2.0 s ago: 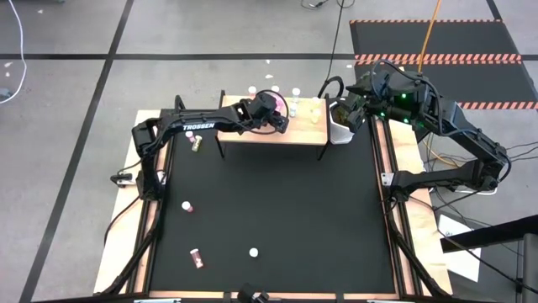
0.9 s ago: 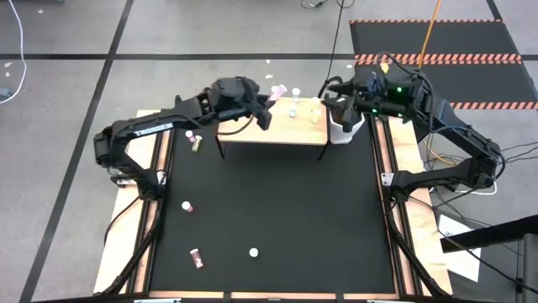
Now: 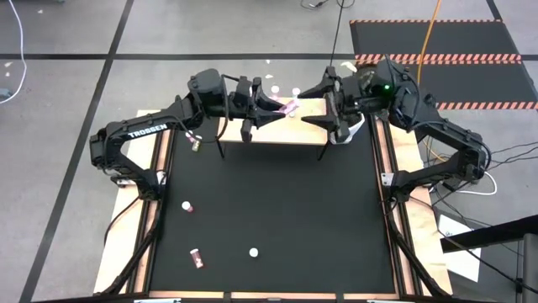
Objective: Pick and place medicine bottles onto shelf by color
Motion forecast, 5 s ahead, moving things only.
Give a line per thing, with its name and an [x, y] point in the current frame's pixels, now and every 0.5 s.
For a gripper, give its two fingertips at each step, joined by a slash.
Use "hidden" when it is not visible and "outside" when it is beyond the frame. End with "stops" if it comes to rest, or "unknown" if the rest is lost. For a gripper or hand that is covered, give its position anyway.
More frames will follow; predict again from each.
pink medicine bottle: [290, 107] [289, 111] [289, 112] [290, 110] [279, 103] [273, 103] [273, 105] stops
left gripper: [284, 106]/[286, 115] [283, 110]/[286, 120] [284, 110]/[286, 120] [285, 109]/[287, 119] [265, 102]/[270, 119] [237, 97]/[247, 116] [230, 94]/[241, 112] [230, 92]/[240, 110] stops
right gripper: [298, 96]/[301, 119] [295, 92]/[297, 113] [292, 98]/[294, 114] [292, 99]/[294, 110] [280, 94]/[278, 103] [270, 94]/[267, 102] [272, 97]/[268, 104] [274, 99]/[270, 106] [273, 99]/[269, 107] [272, 99]/[269, 108] [278, 93]/[273, 102]

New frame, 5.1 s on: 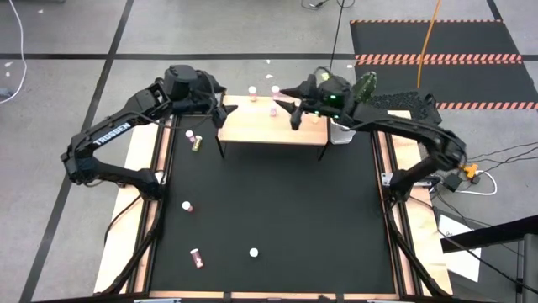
red medicine bottle: [187, 207] [187, 207] [187, 207] [187, 207] [187, 207] [187, 207] [189, 207] [190, 206] [199, 212] [215, 216] [245, 208]
left gripper: [227, 88]/[238, 106] [210, 105]/[226, 116] [210, 152]/[214, 167] [203, 168]/[206, 183] [197, 183]/[198, 199] [190, 199]/[190, 215] [191, 201]/[192, 214] [192, 202]/[195, 212] [199, 209]/[203, 217] [214, 214]/[217, 222] [244, 205]/[244, 213]
right gripper: [279, 91]/[274, 100] [304, 96]/[302, 108] [309, 145]/[310, 156] [292, 160]/[293, 170] [275, 175]/[275, 185] [258, 189]/[257, 199] [270, 195]/[269, 207] [282, 200]/[280, 214] [287, 207]/[285, 221] [284, 210]/[284, 224] [276, 199]/[277, 212]

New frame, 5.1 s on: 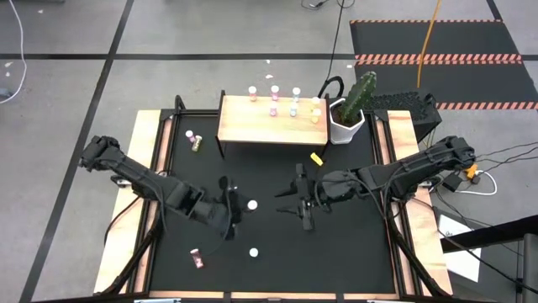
red medicine bottle: [251, 206] [267, 173] [270, 152] [270, 153] [270, 153] [270, 153] [270, 153] [264, 141] [249, 111] [251, 106] [254, 107]
left gripper: [250, 202]/[250, 211] [268, 168]/[266, 178] [272, 149]/[271, 158] [272, 149]/[271, 158] [272, 149]/[271, 158] [271, 148]/[270, 159] [271, 146]/[270, 161] [246, 131]/[245, 151] [214, 125]/[217, 143] [208, 128]/[210, 145] [207, 126]/[209, 143]
right gripper: [274, 196]/[276, 210] [270, 156]/[272, 174] [264, 143]/[266, 162] [265, 144]/[266, 160] [265, 145]/[266, 158] [265, 146]/[266, 157] [264, 146]/[265, 156] [266, 133]/[266, 144] [248, 102]/[245, 112] [249, 98]/[245, 106] [254, 99]/[250, 105]

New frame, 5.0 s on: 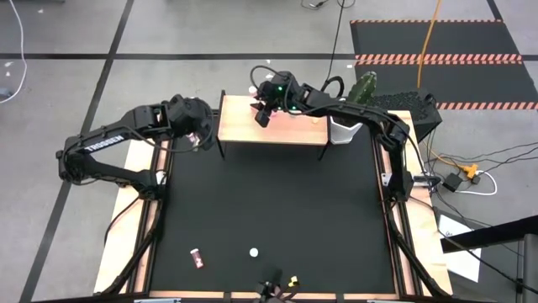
left gripper: [207, 126]/[209, 143] [207, 122]/[210, 138] [206, 119]/[210, 136] [205, 124]/[210, 141] [210, 133]/[214, 148] [214, 136]/[218, 151] stops
right gripper: [254, 98]/[250, 105] [255, 99]/[250, 107] [254, 94]/[249, 105] [273, 88]/[268, 101] [304, 87]/[298, 99] [317, 88]/[310, 98] [318, 91]/[312, 100] stops

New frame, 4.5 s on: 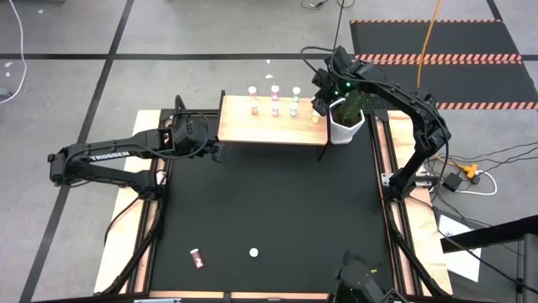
right gripper: [316, 96]/[311, 103] [316, 94]/[311, 101] [317, 93]/[312, 99] [317, 92]/[312, 98] [317, 92]/[311, 98] [319, 90]/[313, 99] [322, 96]/[317, 109] [316, 104]/[311, 120] [317, 105]/[312, 120] [315, 109]/[312, 123] [313, 112]/[311, 123]

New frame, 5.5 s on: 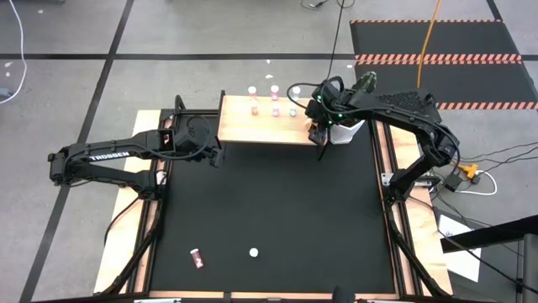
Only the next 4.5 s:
yellow medicine bottle: [311, 120] [309, 118] [285, 130] [274, 146] stops
left gripper: [213, 142]/[215, 157] [210, 144]/[211, 158] [245, 140]/[248, 152] [274, 142]/[277, 157] [275, 144]/[278, 159] [276, 144]/[278, 157] [276, 144]/[277, 153] stops
right gripper: [310, 114]/[309, 124] [309, 114]/[306, 125] [287, 122]/[282, 133] [277, 137]/[272, 148] [277, 138]/[272, 149] [277, 138]/[272, 149] [276, 136]/[272, 149] [275, 133]/[275, 148] [275, 131]/[280, 147] [272, 134]/[277, 149]

